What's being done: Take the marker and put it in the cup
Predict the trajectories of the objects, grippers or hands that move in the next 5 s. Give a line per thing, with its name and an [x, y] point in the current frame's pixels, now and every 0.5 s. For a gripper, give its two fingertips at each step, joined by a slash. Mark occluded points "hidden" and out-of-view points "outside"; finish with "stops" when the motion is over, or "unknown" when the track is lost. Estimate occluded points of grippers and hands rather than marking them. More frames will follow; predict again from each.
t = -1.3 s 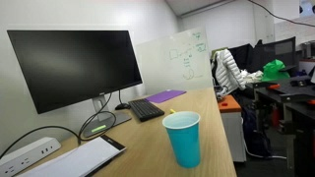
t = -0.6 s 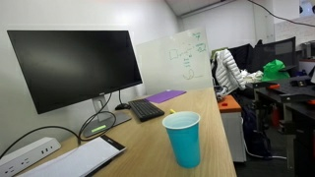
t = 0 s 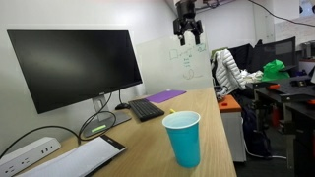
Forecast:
yellow highlighter marker: [177, 114] [177, 114] [177, 114] [177, 114] [177, 114] [177, 113] [176, 110] [176, 101] [175, 92] [176, 96] [177, 101]
gripper: [198, 45]/[184, 45] [180, 75]/[165, 78] [179, 90]/[164, 94] [181, 103]/[170, 107] [179, 110]/[173, 112] [180, 114]/[175, 116] [179, 114]/[176, 115] [179, 104]/[175, 105] [178, 94]/[173, 95] [181, 75]/[175, 75] [185, 88]/[178, 89]

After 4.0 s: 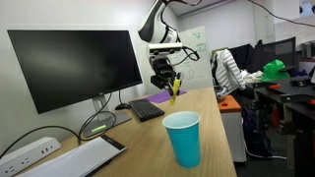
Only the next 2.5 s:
yellow highlighter marker: [175, 92] [176, 96] [177, 101] [178, 106] [179, 121] [180, 135]
gripper: [178, 94]/[173, 95] [181, 75]/[175, 75] [185, 88]/[178, 89] [182, 104]/[175, 105] [185, 102]/[162, 105] [181, 87]/[153, 90]

